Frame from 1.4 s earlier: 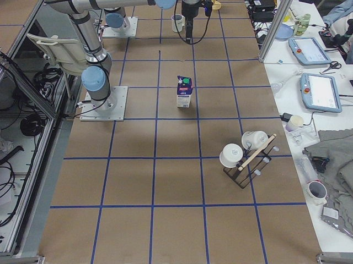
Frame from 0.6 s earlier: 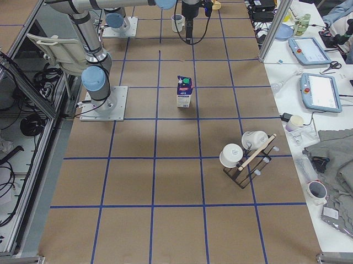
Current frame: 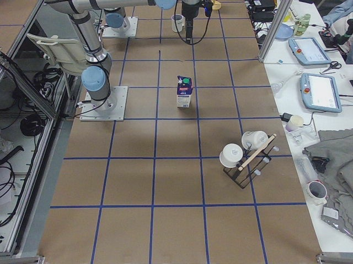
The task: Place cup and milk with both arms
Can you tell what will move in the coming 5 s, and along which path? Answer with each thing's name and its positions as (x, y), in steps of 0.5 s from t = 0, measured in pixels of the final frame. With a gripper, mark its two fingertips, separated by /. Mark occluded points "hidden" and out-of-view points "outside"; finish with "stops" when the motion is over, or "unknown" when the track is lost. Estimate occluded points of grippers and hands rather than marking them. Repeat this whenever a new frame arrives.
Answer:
robot's left gripper: outside outside outside outside outside outside/(186, 4) (177, 4)/(181, 10) (173, 8)/(177, 14) (173, 13)/(177, 18) (175, 17)/(177, 19) (181, 14)/(181, 15)
robot's right gripper: (188, 32)/(188, 43) (188, 32)/(188, 43) (188, 33)/(188, 43) (188, 33)/(188, 43) (188, 33)/(188, 43) (187, 33)/(187, 43) (188, 33)/(188, 44) (190, 37)/(190, 48) (190, 40)/(190, 51) stops

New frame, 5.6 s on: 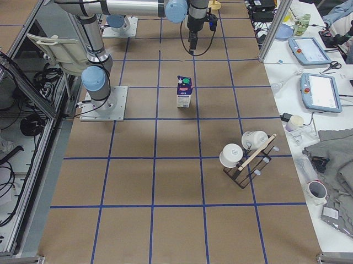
blue and white milk carton: (184, 92) (184, 92) (184, 92) (184, 92) (184, 92) (184, 92) (185, 90) (188, 81) (188, 70) (184, 57) (181, 48)
robot's left gripper: (187, 14)/(188, 15) (185, 26)/(185, 26) (181, 35)/(181, 35) (182, 30)/(186, 33) (190, 9)/(194, 16) outside outside outside stops
robot's right gripper: (190, 43)/(191, 53) (190, 42)/(191, 53) (190, 42)/(191, 53) (191, 44)/(191, 55) (190, 60)/(189, 72) (186, 76)/(185, 87) (185, 82)/(184, 88) (189, 76)/(189, 81) (190, 54)/(190, 58) (184, 40)/(184, 43) (179, 38)/(180, 42)

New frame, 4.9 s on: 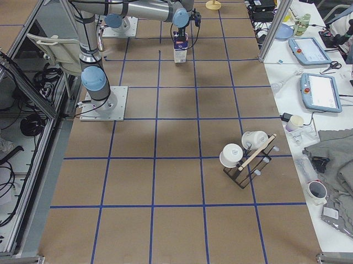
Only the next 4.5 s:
robot's right gripper: (180, 39)/(180, 42) (180, 39)/(180, 43) (183, 35)/(183, 42) (190, 26)/(191, 37) (190, 28)/(191, 39) stops

